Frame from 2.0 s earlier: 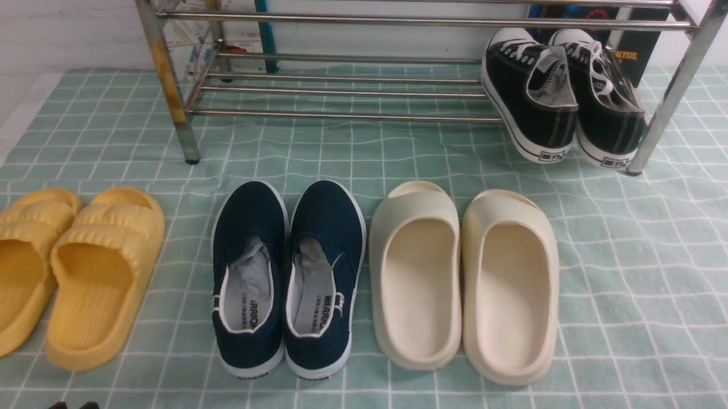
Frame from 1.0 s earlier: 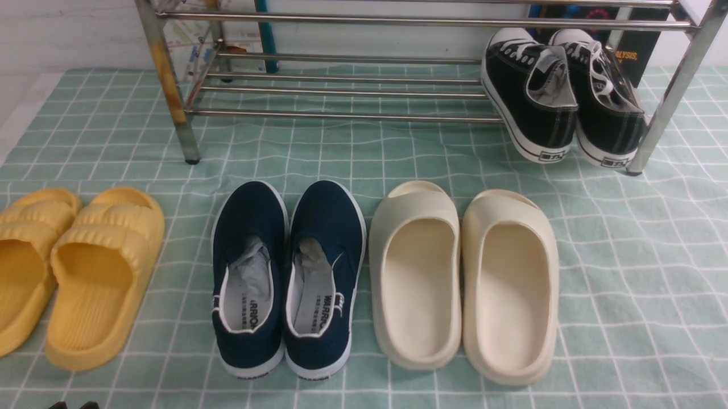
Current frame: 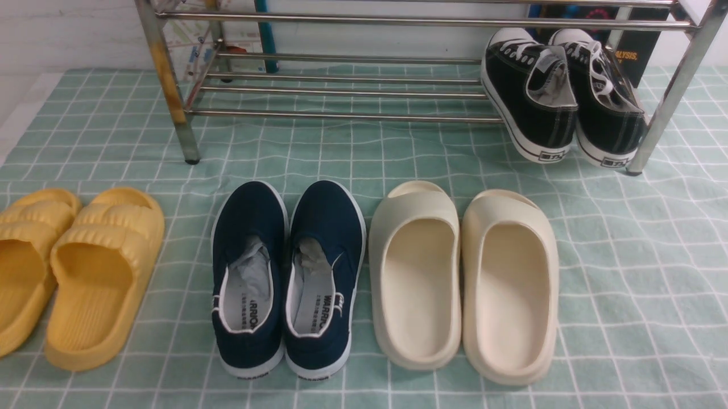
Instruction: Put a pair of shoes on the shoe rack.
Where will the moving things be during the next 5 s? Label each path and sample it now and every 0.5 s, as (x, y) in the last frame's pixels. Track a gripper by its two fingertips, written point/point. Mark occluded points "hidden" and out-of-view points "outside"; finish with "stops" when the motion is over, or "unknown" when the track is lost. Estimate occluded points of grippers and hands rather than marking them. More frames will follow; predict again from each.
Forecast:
navy canvas shoe: (250, 278) (250, 278) (249, 277) (248, 276) (247, 275) (243, 190) (251, 131) (268, 104) (281, 82) stops
robot's left gripper: outside outside (251, 288)/(265, 286) (207, 285)/(257, 284) (228, 296)/(231, 296) (202, 198)/(207, 198) (243, 88)/(246, 87) (263, 72)/(266, 71) (236, 79)/(271, 69) (264, 203)/(310, 196) (288, 260)/(320, 263)

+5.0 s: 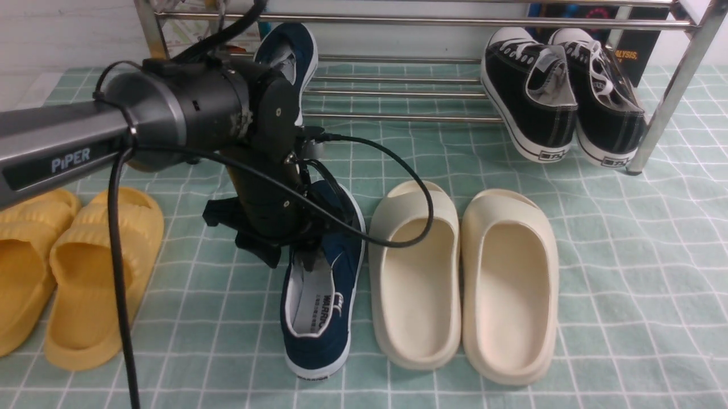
navy canvas shoe: (323, 278) (333, 253) (374, 142) (361, 99) (347, 70) (346, 74) (346, 81) (348, 78) (354, 80) (348, 79) (349, 84)
robot's left gripper: (288, 260)/(320, 263) (304, 276)/(305, 276) (358, 123)/(359, 123) (343, 73)/(344, 72) (337, 64)/(339, 64) (333, 62)/(356, 56) (331, 50)/(359, 41) (346, 90)/(347, 90) (336, 83)/(337, 83) (331, 80)/(339, 77) (294, 42)/(323, 38)

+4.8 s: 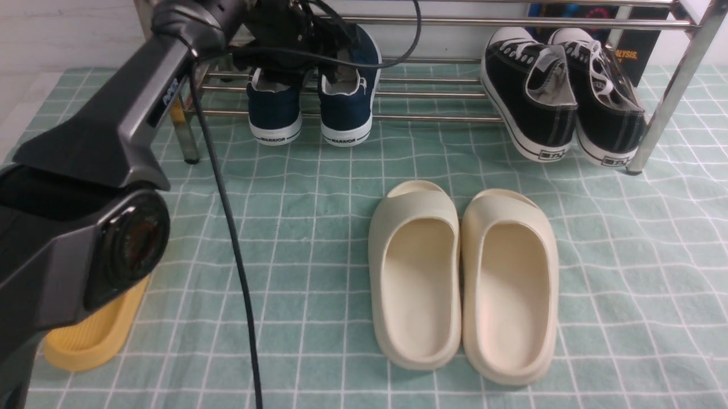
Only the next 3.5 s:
robot's left gripper: (313, 76)/(343, 69) outside (96, 80)/(97, 79) (103, 295)/(105, 295) (69, 322)/(72, 322) (63, 407)/(69, 406) outside outside

